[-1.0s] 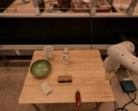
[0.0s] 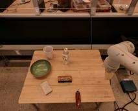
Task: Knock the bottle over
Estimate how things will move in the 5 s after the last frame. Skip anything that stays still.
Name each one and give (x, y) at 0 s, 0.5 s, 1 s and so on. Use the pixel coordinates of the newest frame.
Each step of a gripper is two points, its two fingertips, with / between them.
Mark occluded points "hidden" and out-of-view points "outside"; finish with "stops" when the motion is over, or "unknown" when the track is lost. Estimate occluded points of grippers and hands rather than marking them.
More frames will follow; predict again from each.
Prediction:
robot's right gripper: (106, 79)/(103, 66) (106, 79)/(103, 66) (106, 78)/(102, 66) (96, 64)/(95, 53) (91, 52)/(91, 50) (91, 52)/(91, 49) (84, 47)/(85, 44) (75, 44)/(75, 42) (65, 48)/(65, 45) (62, 52)/(61, 49) (66, 53)/(65, 50)

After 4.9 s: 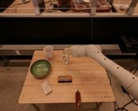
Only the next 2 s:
small white bottle: (66, 57) (66, 56) (67, 55) (68, 54) (68, 54)
robot's right gripper: (66, 53)/(65, 50) (66, 56)/(65, 53) (69, 54)/(68, 51) (72, 53)/(71, 51) (73, 53)/(72, 51)

